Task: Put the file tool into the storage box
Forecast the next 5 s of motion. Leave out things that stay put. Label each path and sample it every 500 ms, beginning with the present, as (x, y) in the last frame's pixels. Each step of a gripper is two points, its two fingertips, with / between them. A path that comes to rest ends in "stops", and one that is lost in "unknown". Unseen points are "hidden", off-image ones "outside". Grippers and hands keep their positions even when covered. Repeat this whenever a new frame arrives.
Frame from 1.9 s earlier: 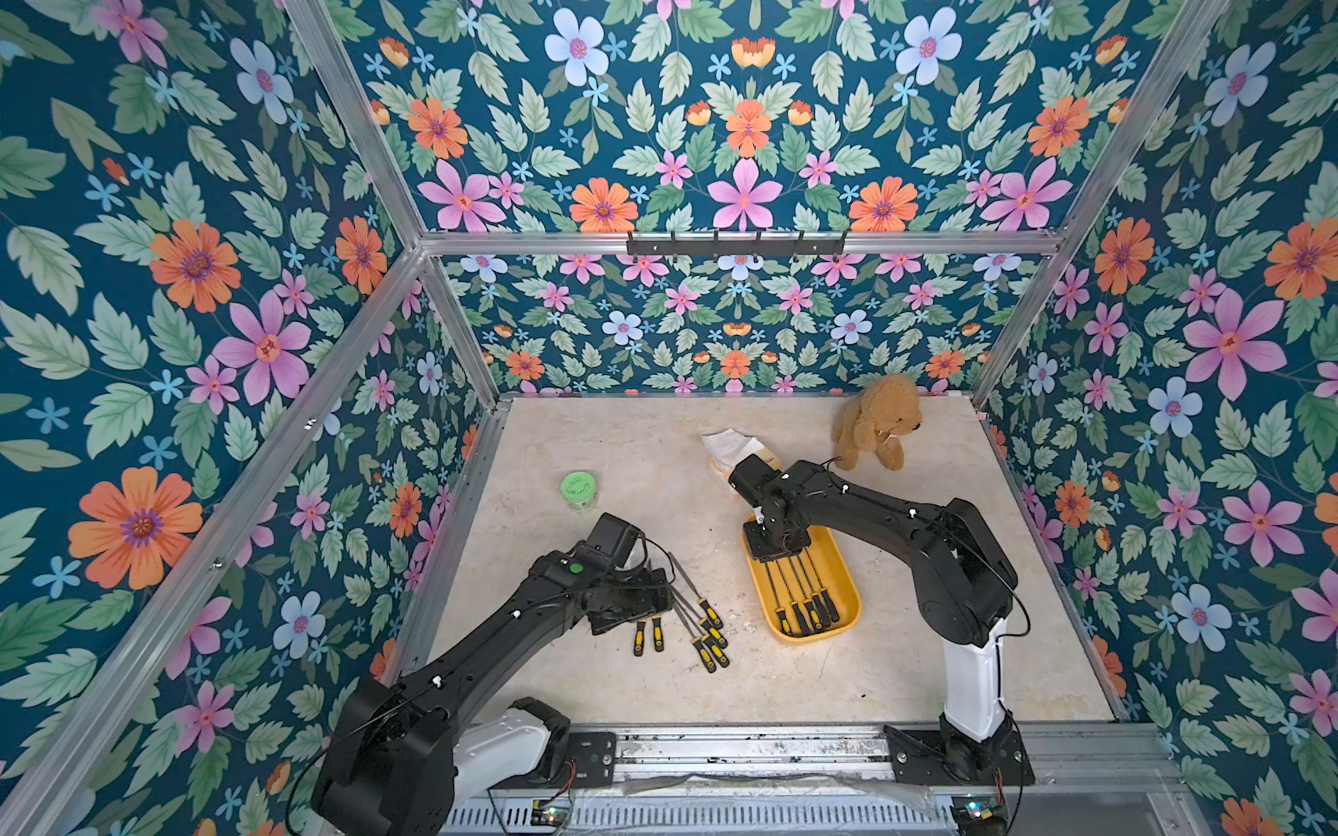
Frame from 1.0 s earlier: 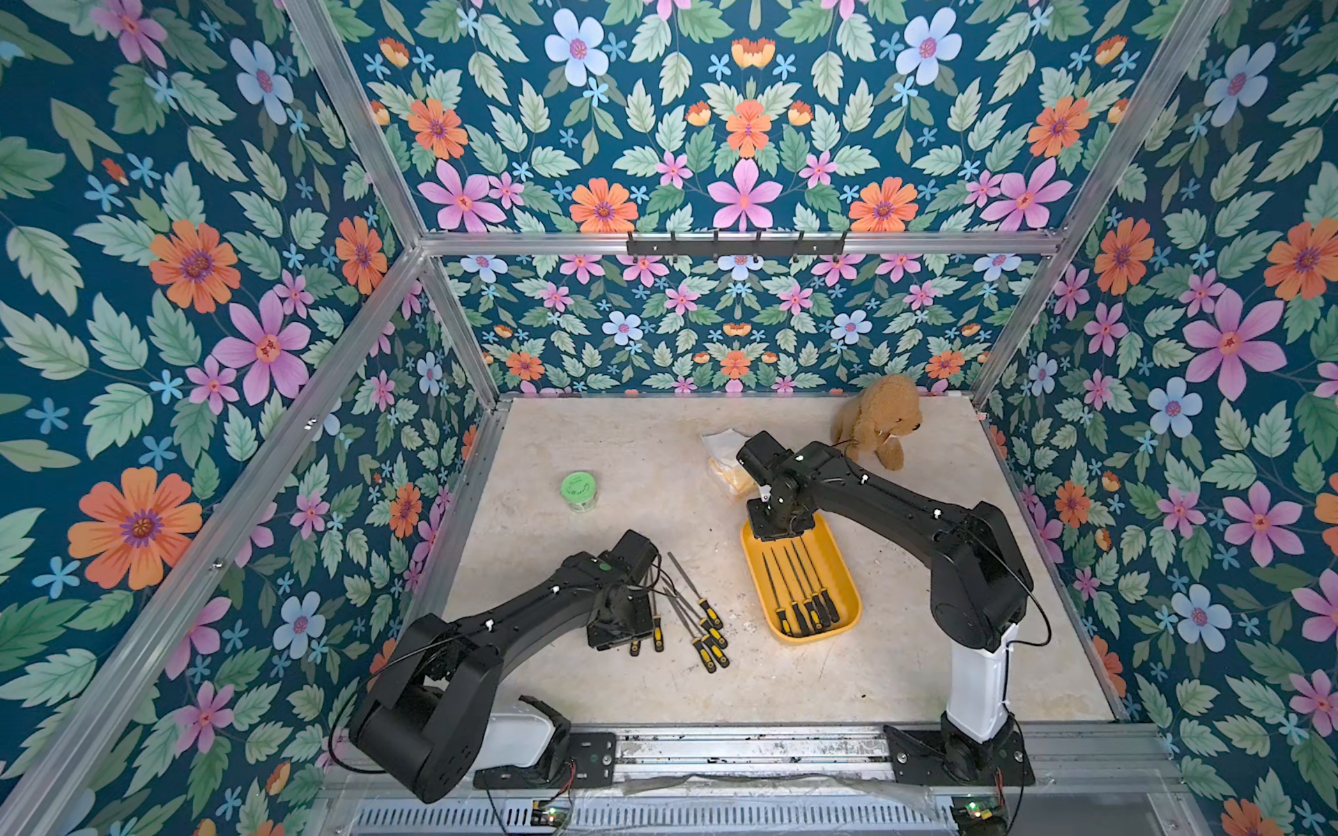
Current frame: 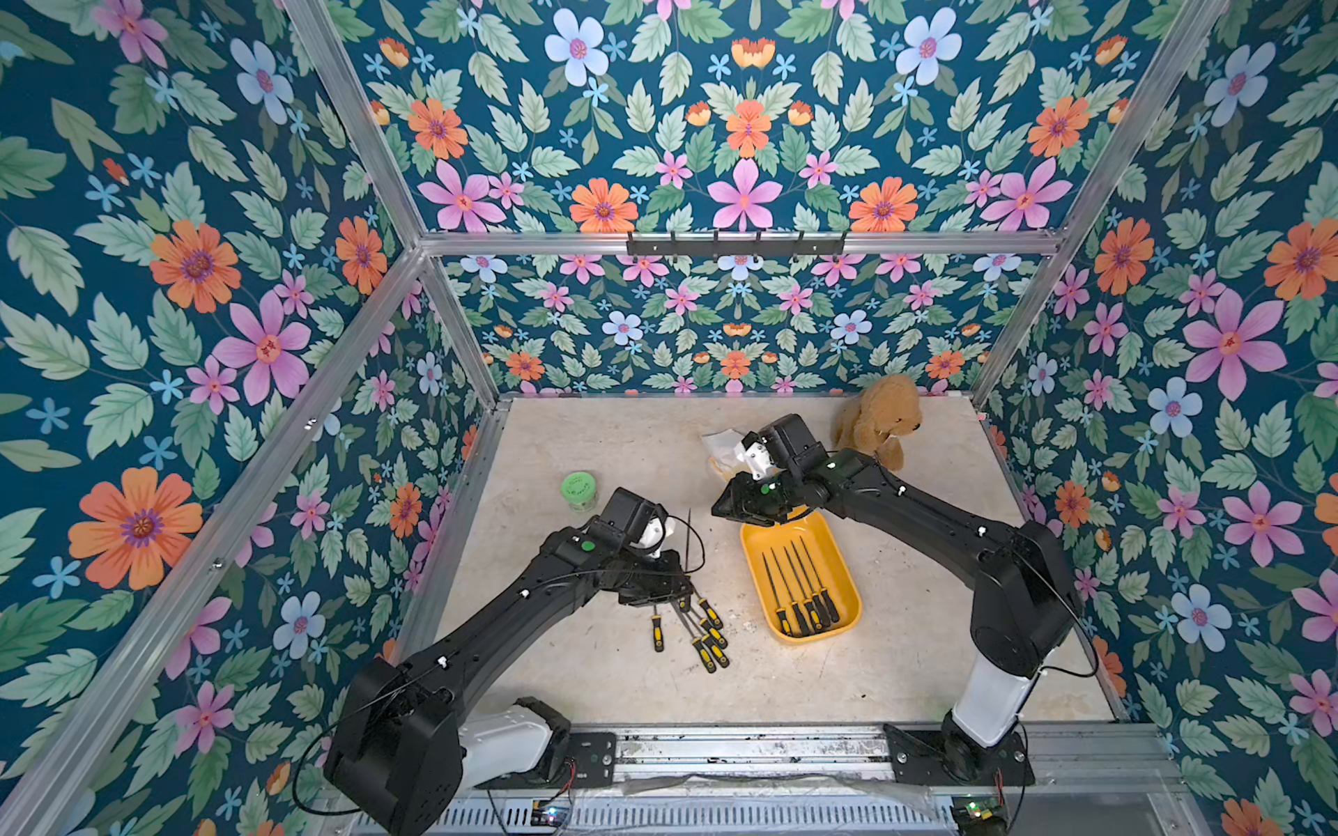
file with black and yellow handle: (686, 568) (701, 565) (717, 562) (771, 577) (792, 585) stops
file with black and yellow handle: (654, 608) (654, 608) (654, 608) (654, 608) (654, 608) (654, 608) (655, 607) (655, 603) (656, 600) (663, 595) (680, 589)
left gripper: (688, 591)/(688, 583) (700, 589)/(700, 581) (713, 587)/(713, 579) (707, 584)/(704, 564) (697, 590)/(693, 565) (685, 601)/(681, 578) (674, 610)/(672, 589) (667, 613)/(668, 599) (659, 617)/(665, 609) (662, 616)/(669, 611) (682, 610)/(685, 603)
right gripper: (713, 510)/(730, 520) (714, 511)/(726, 519) (715, 512)/(723, 518) (761, 531)/(770, 532) (778, 544)/(788, 542) (775, 553)/(788, 549) (768, 552)/(784, 549) (756, 536)/(775, 535) (743, 520)/(765, 522) (725, 515)/(746, 520) (698, 529)/(712, 535)

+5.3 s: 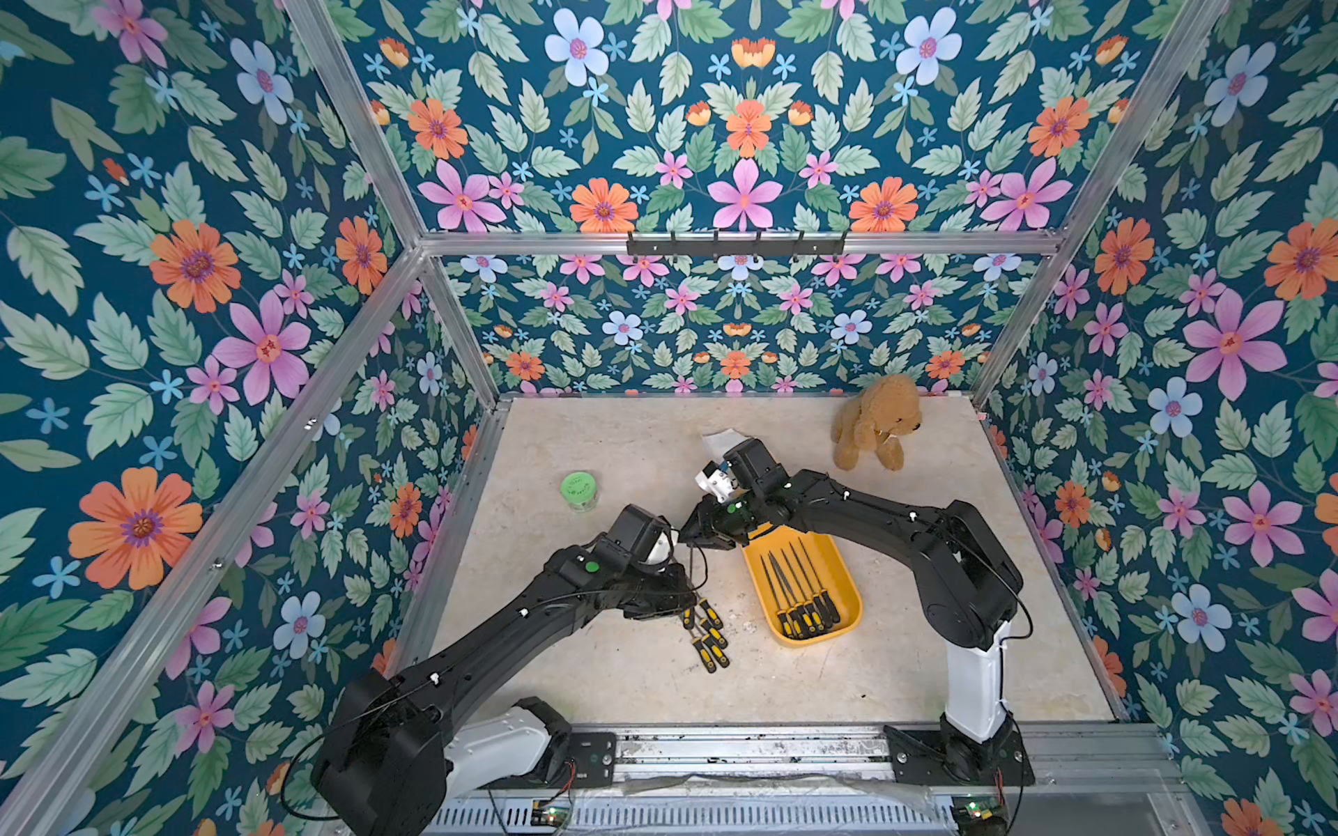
file with black and yellow handle: (690, 585) (735, 585) (781, 585) (800, 586) stops
file with black and yellow handle: (696, 614) (696, 614) (696, 614) (696, 614) (696, 614) (696, 614) hidden hidden hidden (718, 602) (721, 602)
left gripper: (694, 606)/(694, 598) (699, 595)/(698, 581) (705, 583)/(701, 565) (705, 581)/(701, 560) (703, 585)/(697, 564) (700, 589)/(694, 568) (698, 660)/(719, 646) stops
right gripper: (682, 537)/(692, 543) (722, 541)/(732, 543) (762, 544)/(772, 543) (775, 544)/(789, 541) (771, 542)/(791, 537) (767, 539)/(792, 533) (773, 525)/(801, 518) (784, 541)/(811, 535) (782, 545)/(809, 539) stops

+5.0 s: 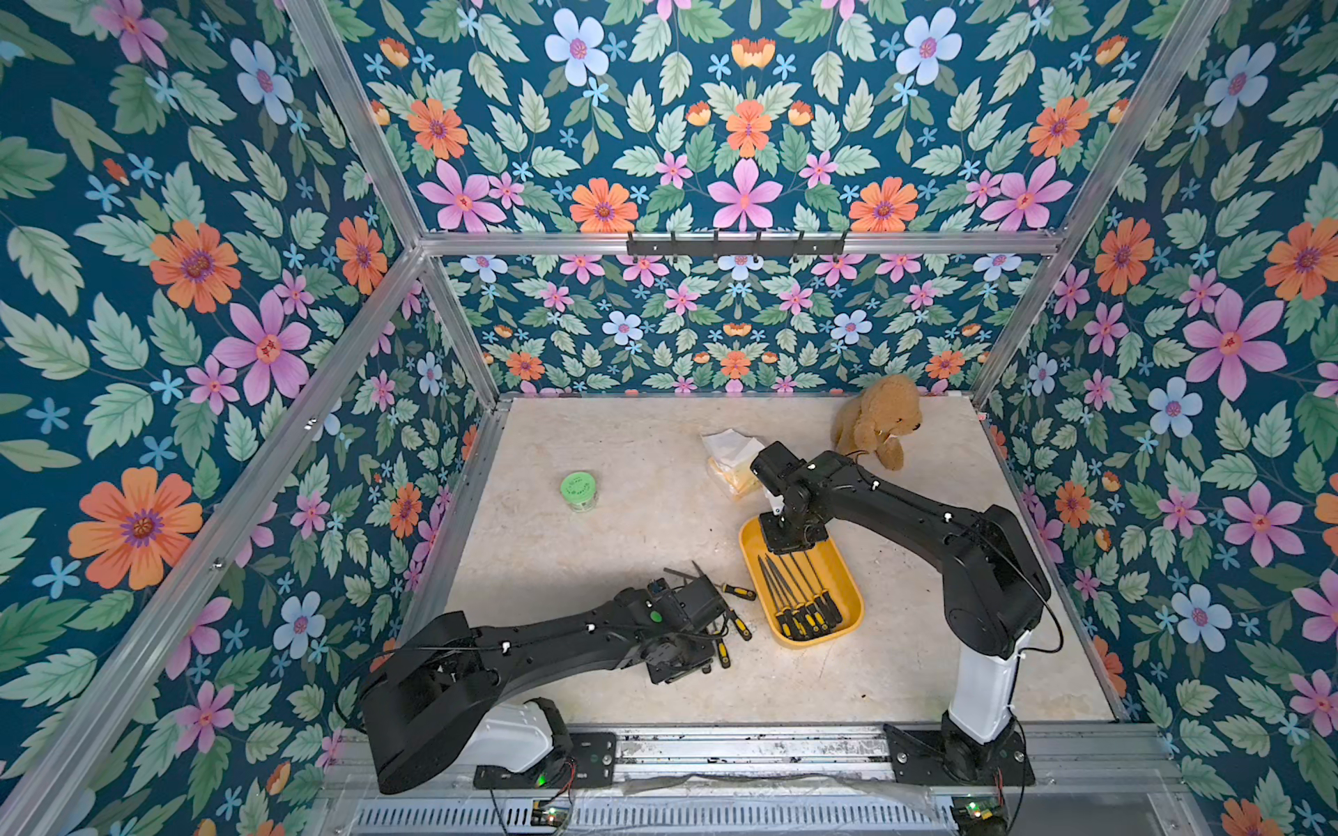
file with black and yellow handle: (690, 635) (690, 635) (693, 630) (713, 621) (722, 620) (728, 613) (759, 588) (813, 577) stops
left gripper: (692, 663)/(711, 652) (696, 658)/(707, 654) (696, 656)/(705, 651) (716, 647)/(720, 639) (723, 645)/(725, 637) (728, 639)/(729, 629) (741, 623)/(738, 603) (726, 632)/(720, 609) (722, 641)/(727, 622) (713, 654)/(731, 642) (700, 657)/(716, 652)
right gripper: (776, 550)/(803, 543) (776, 554)/(803, 548) (760, 551)/(785, 550) (722, 550)/(742, 559) (711, 561)/(728, 568) (717, 558)/(727, 563) (745, 542)/(755, 545) (798, 539)/(806, 537) (797, 553)/(812, 550) (791, 546)/(815, 540) (787, 532)/(812, 525)

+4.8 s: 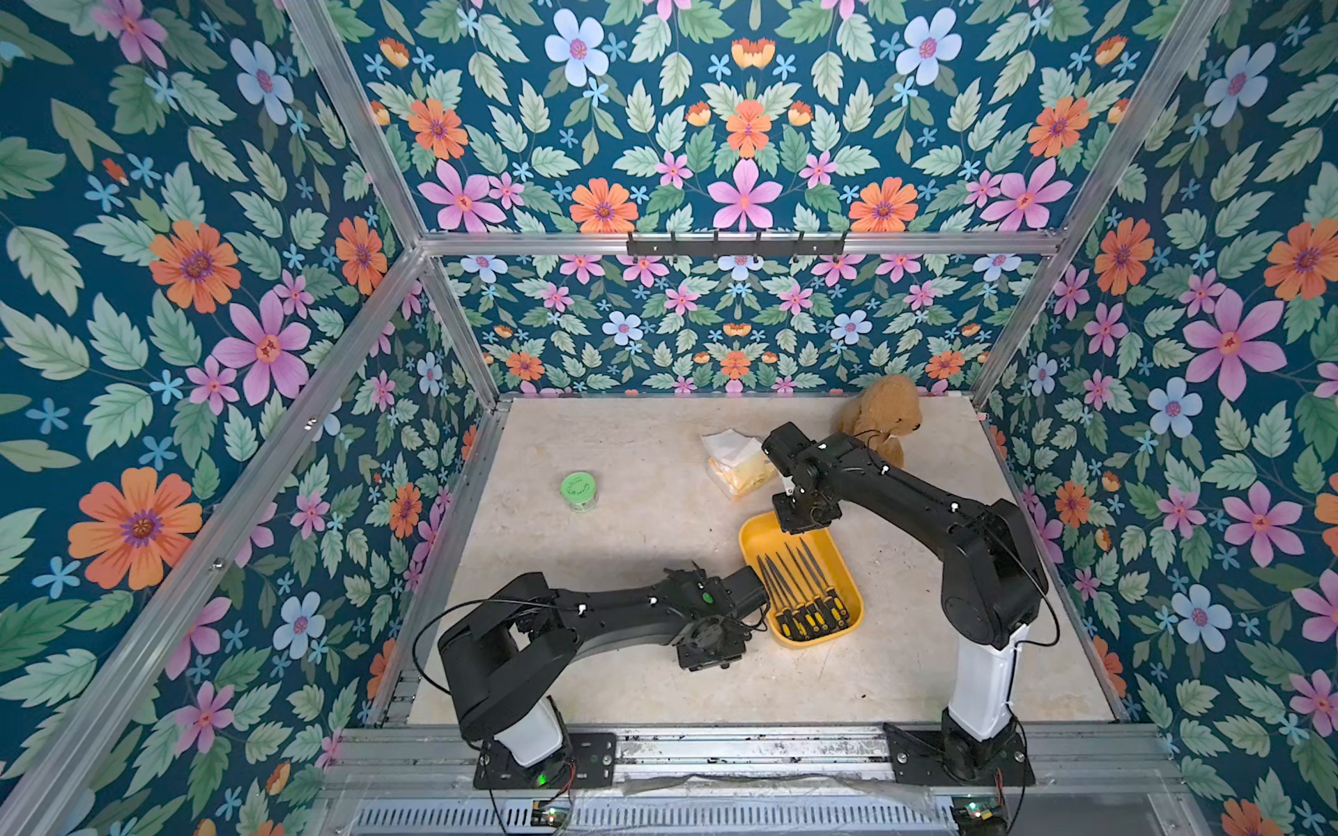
file with black and yellow handle: (713, 627) (688, 633) hidden (715, 614) (721, 606) (768, 590) (798, 590) stops
left gripper: (711, 656)/(730, 650) (684, 658)/(696, 656) (688, 669)/(694, 663) (710, 658)/(714, 651) (727, 647)/(728, 637) (728, 639)/(725, 622) (727, 639)/(727, 619) (726, 640)/(738, 624) (728, 634)/(741, 624) (715, 641)/(726, 636) (711, 642)/(717, 636)
right gripper: (788, 531)/(813, 525) (784, 533)/(809, 527) (730, 533)/(753, 539) (712, 551)/(732, 559) (712, 551)/(726, 556) (755, 542)/(764, 542) (779, 551)/(789, 548) (776, 549)/(798, 543) (781, 549)/(806, 543) (781, 549)/(806, 543) (744, 540)/(767, 543)

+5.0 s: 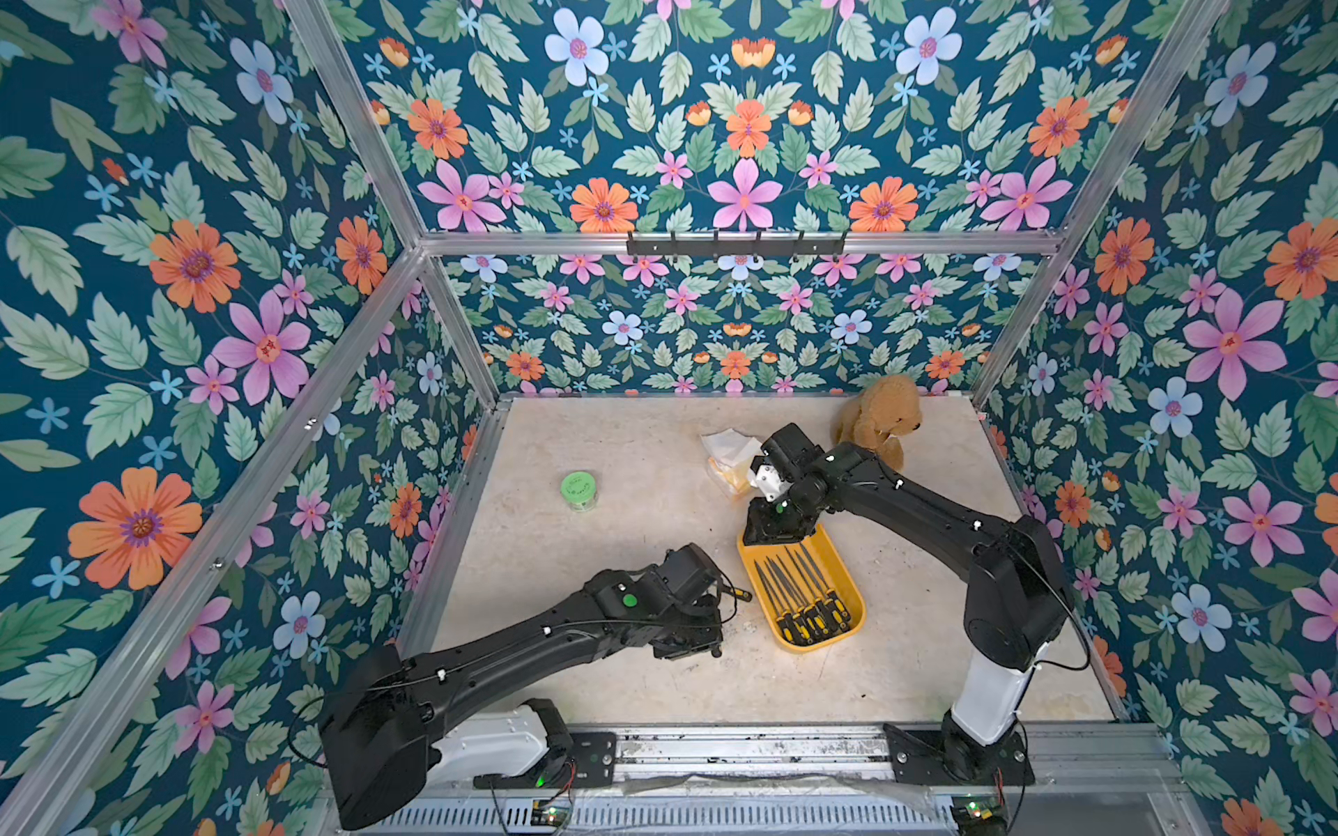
file with black and yellow handle: (707, 617) (715, 617) (722, 611) (795, 579) (801, 592) stops
left gripper: (711, 642)/(717, 635) (717, 646)/(721, 637) (729, 642)/(730, 634) (724, 591)/(716, 568) (708, 597)/(715, 576) (701, 602)/(715, 585) (708, 604)/(725, 588) (717, 607)/(735, 590) (725, 606)/(744, 590) (710, 598)/(731, 582) (715, 594)/(728, 583)
right gripper: (746, 539)/(769, 541) (711, 558)/(730, 566) (713, 560)/(724, 565) (781, 537)/(789, 535) (780, 560)/(791, 556) (774, 560)/(798, 554) (783, 557)/(808, 551) (794, 553)/(819, 547) stops

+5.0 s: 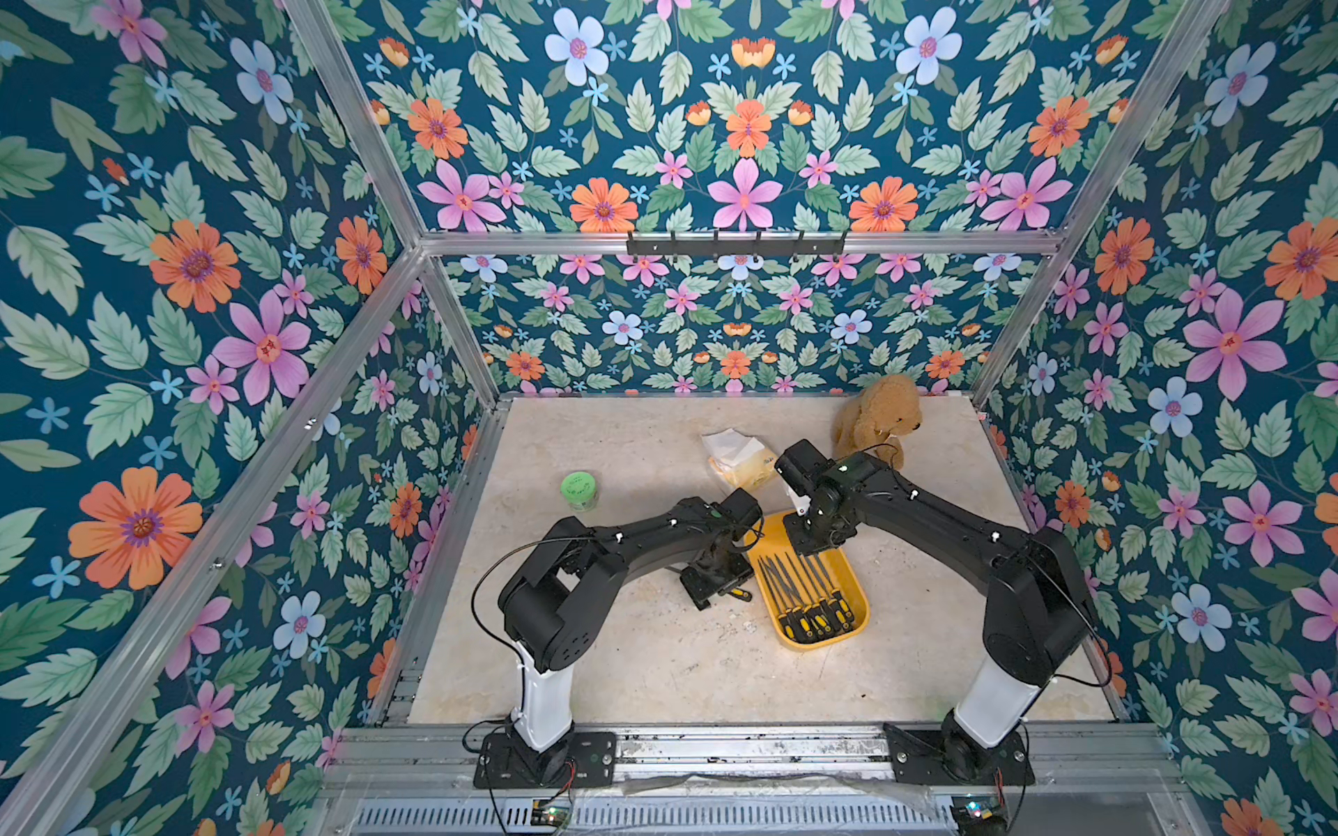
file with black and yellow handle: (711, 583) (711, 584) (706, 587) (715, 586) (727, 584) (756, 573) (817, 584) stops
left gripper: (715, 594)/(727, 583) (714, 599)/(724, 592) (708, 605)/(717, 599) (717, 606)/(721, 599) (729, 606)/(731, 598) (749, 589)/(746, 566) (751, 566)/(740, 537) (741, 574)/(729, 544) (713, 537)/(700, 509) (520, 520)/(538, 509) (495, 525)/(521, 514)
right gripper: (799, 552)/(824, 545) (785, 545)/(810, 542) (756, 532)/(780, 534) (733, 539)/(752, 544) (721, 544)/(734, 549) (745, 535)/(755, 538) (801, 557)/(811, 554) (791, 571)/(809, 565) (823, 522)/(847, 517) (891, 503)/(915, 514) (920, 520)/(945, 531)

